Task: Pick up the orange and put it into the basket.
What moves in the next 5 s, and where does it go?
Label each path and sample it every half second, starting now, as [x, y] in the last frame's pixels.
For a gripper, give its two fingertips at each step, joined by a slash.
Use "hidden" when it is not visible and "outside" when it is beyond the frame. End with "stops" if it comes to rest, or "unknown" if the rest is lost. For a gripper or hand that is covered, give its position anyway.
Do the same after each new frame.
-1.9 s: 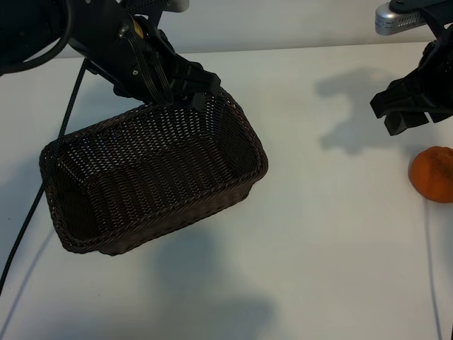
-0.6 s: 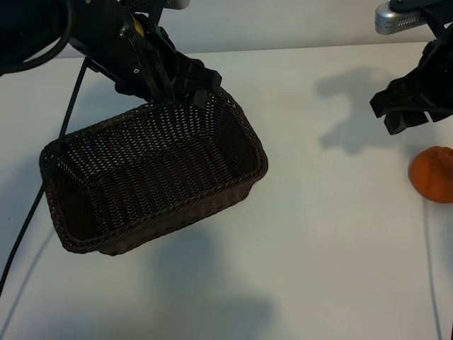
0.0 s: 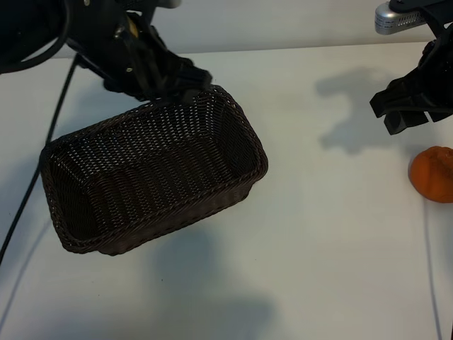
dark brown wicker basket: [154, 171] [154, 171] [154, 171] [154, 171] [154, 171] [154, 171] [154, 171] [154, 171] [155, 171] [160, 173] [191, 178]
robot's left gripper: [152, 90]/[189, 97] [59, 99]/[102, 105] [20, 172]/[62, 167] [24, 199]/[63, 187] [17, 206]/[55, 190] [50, 196]/[84, 180] [58, 202]/[90, 187] [65, 210]/[97, 196] [70, 208]/[91, 198] [74, 209]/[93, 200] [103, 201]/[120, 193]

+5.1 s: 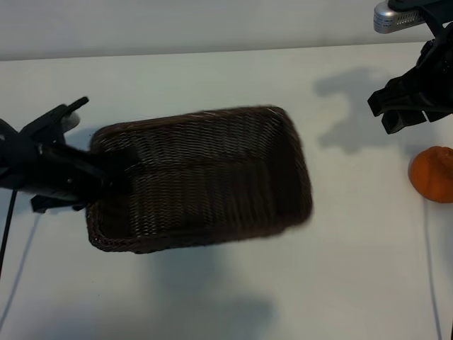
dark brown wicker basket: [200, 179] [229, 134] [237, 105] [239, 101] [255, 114] [260, 121] [260, 123] stops
robot's left gripper: [114, 195]/[130, 186] [145, 163]/[153, 158] [147, 119]/[155, 116] [152, 106]/[160, 104] [186, 117]/[194, 115] [180, 125]/[188, 123] [183, 130]/[190, 127] [177, 133]/[199, 125] [146, 90]/[181, 83] [89, 58]/[125, 55] outside

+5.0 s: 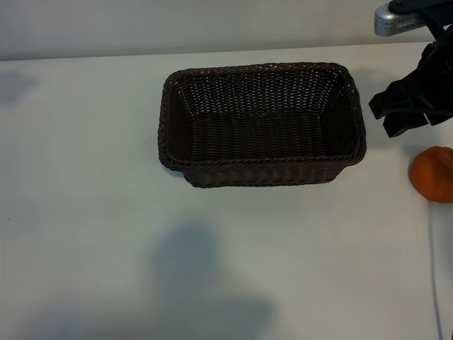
robot's right gripper: [393, 129]/[429, 119] [393, 129]/[429, 119] [392, 129]/[429, 119] [392, 129]/[428, 119] [392, 129]/[429, 119] [392, 128]/[428, 118] [392, 128]/[428, 118] [389, 122]/[425, 112] [397, 113]/[434, 103] [432, 128]/outside [440, 141]/outside

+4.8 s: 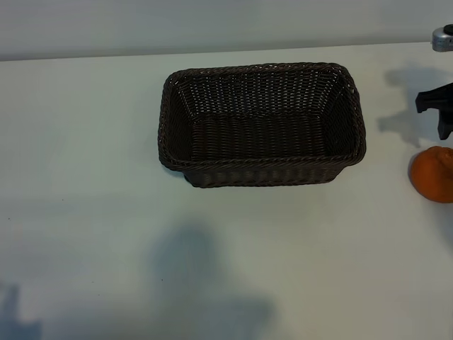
orange: [437, 175] [437, 175] [437, 175] [440, 174] [449, 143] [452, 82] [430, 81] [370, 90] [310, 99] [294, 112] [293, 126]
robot's right gripper: [446, 134]/outside [437, 145]/outside [431, 165]/outside [442, 170]/[448, 169] outside outside [436, 71]/[442, 71] [347, 76]/[352, 75] [294, 85]/[299, 84] [292, 117]/[297, 115] [288, 122]/[299, 118]

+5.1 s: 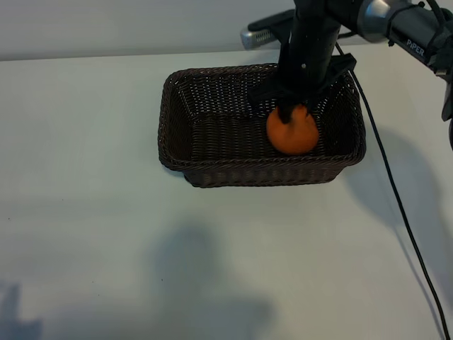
robot's right gripper: [283, 117]/[301, 111] [264, 88]/[293, 79] [333, 24]/[367, 17] outside outside outside outside outside outside outside outside

